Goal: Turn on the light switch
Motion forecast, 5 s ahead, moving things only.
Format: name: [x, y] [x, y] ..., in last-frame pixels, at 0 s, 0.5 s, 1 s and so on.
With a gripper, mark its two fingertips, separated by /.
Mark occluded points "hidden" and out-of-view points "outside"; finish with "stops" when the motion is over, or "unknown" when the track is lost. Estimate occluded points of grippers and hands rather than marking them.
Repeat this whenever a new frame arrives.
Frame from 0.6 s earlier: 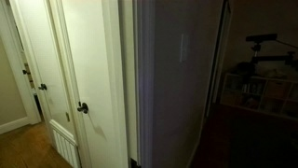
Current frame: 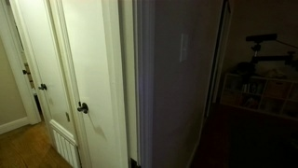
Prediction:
gripper: outside [291, 59]/outside [248, 63]/[247, 65] [242, 61]/[240, 63] [236, 64]/[232, 67] [219, 63]/[214, 67] [207, 58]/[200, 63] [196, 56]/[191, 59] [189, 55]/[187, 55] stops

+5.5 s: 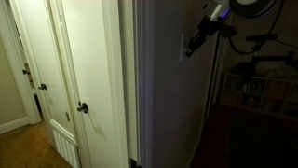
gripper: [188, 56]/[187, 56] [188, 52]/[187, 52] [190, 49]/[189, 49] [192, 53]/[192, 53] [190, 53]/[189, 53] [189, 52]/[189, 53] [189, 51]/[188, 51] [190, 46]/[189, 46] [193, 42]/[192, 43] [208, 59]/[208, 59] [226, 70]/[226, 70]

